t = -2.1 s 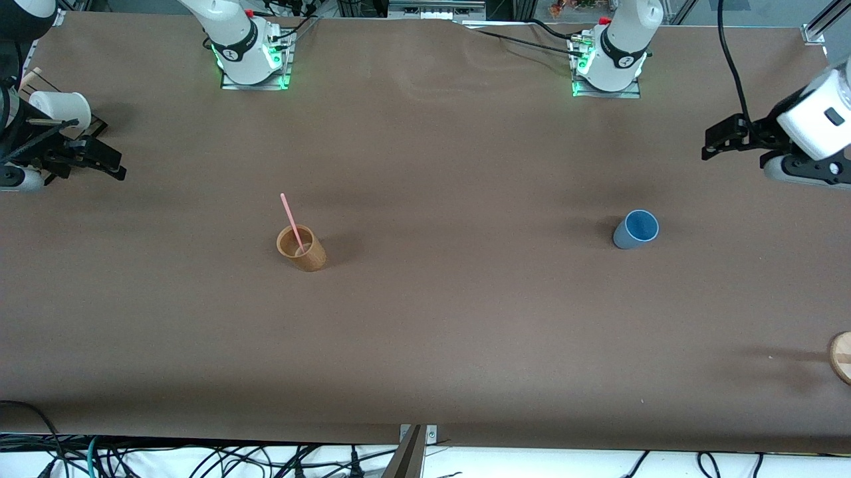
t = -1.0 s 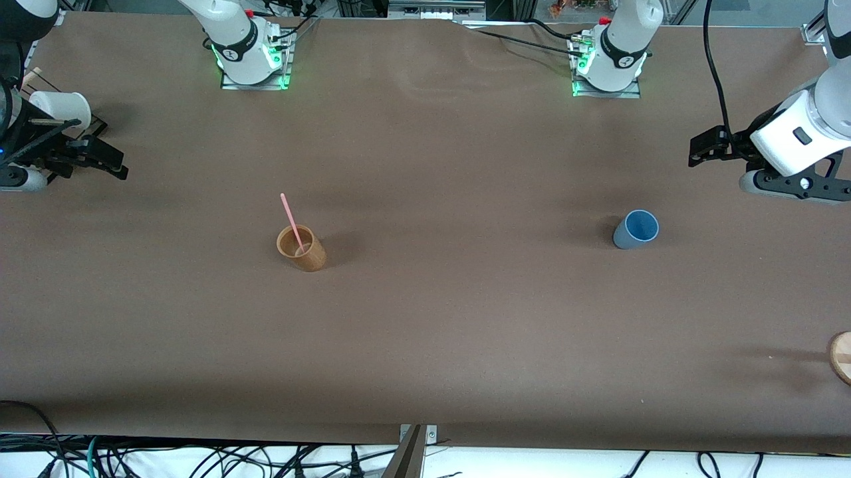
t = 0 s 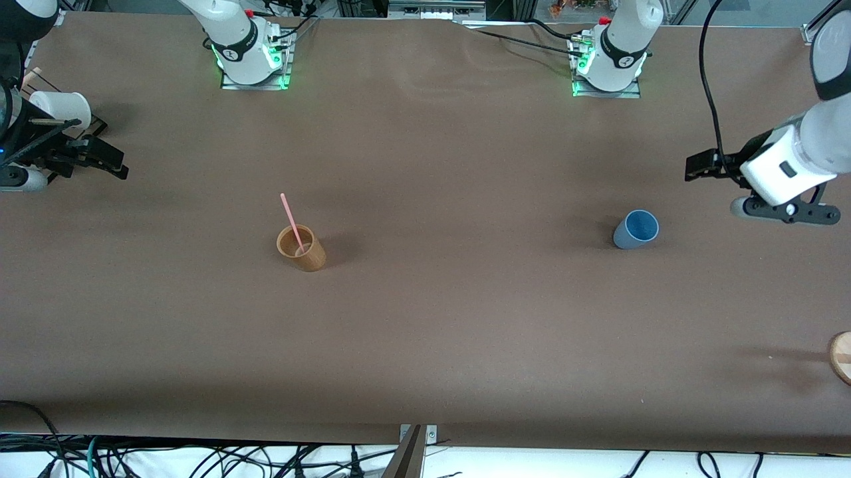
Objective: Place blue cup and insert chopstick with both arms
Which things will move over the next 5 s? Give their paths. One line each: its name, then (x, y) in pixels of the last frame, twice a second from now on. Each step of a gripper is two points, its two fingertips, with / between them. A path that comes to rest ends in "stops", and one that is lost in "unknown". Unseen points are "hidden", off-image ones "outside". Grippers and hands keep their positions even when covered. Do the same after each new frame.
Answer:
blue cup: (636, 230) (636, 230) (636, 230) (636, 230) (636, 230) (635, 230) (636, 233) (627, 236) (566, 230) (485, 222) (427, 223)
robot's left gripper: (689, 176)/(739, 182) (677, 209)/(724, 214) (671, 223)/(713, 228) (659, 222)/(698, 227) (653, 226)/(690, 230) (645, 231)/(681, 235) (653, 235)/(663, 236) (651, 236)/(653, 236) (597, 238)/(599, 238) (501, 221)/(503, 221) (440, 220)/(442, 220)

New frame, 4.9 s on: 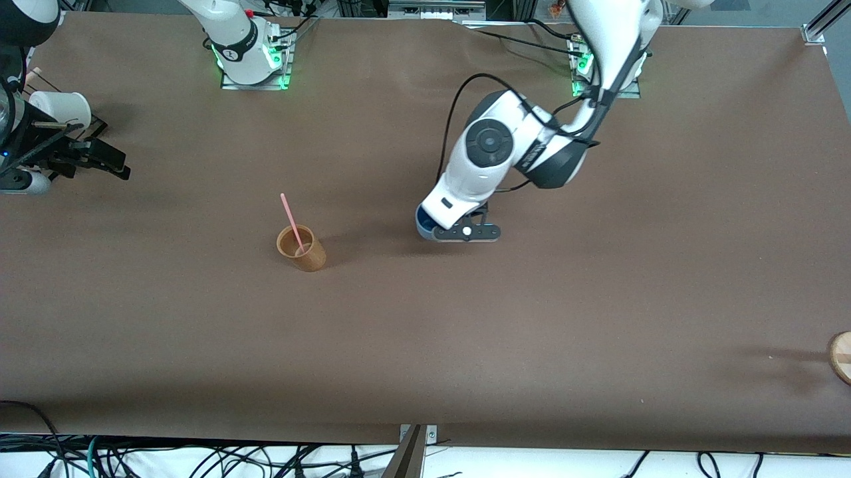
blue cup: (432, 222) (414, 226) (414, 230) hidden (414, 230) stops
pink chopstick: (293, 224) (293, 224) (293, 224) (293, 224) (293, 224) (293, 225) (294, 225) (297, 227) (294, 226) (293, 221) (330, 199)
robot's left gripper: (449, 217)/(451, 217) (427, 223)/(428, 223) (425, 226)/(428, 226) (414, 230)/(436, 227) (425, 240)/(464, 232) (494, 252)/(537, 242) (613, 230)/(660, 228) (697, 193)/(747, 197) (718, 164)/(769, 169) (710, 163)/(759, 169) (706, 164)/(754, 170)
robot's right gripper: (76, 173)/(126, 175) (76, 174)/(126, 176) (78, 174)/(128, 176) (95, 184)/(144, 185) (156, 190)/(204, 183) (243, 217)/(284, 211) (271, 218)/(299, 214) (291, 212)/(297, 211) (289, 212)/(291, 212) (281, 188)/(283, 188) (321, 161)/(323, 161)

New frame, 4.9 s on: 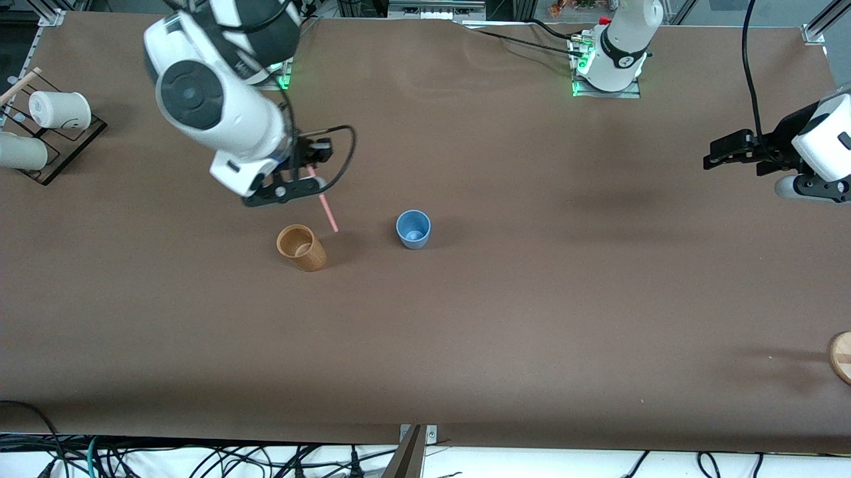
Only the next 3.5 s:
pink chopstick: (323, 200) (392, 188) (407, 206) stops
robot's right gripper: (312, 164)/(315, 164) (387, 152)/(389, 152) (400, 170)/(403, 170) (381, 185)/(407, 181) (323, 202)/(368, 199) (201, 221)/(250, 222) (98, 179)/(149, 177) (92, 178)/(144, 174)

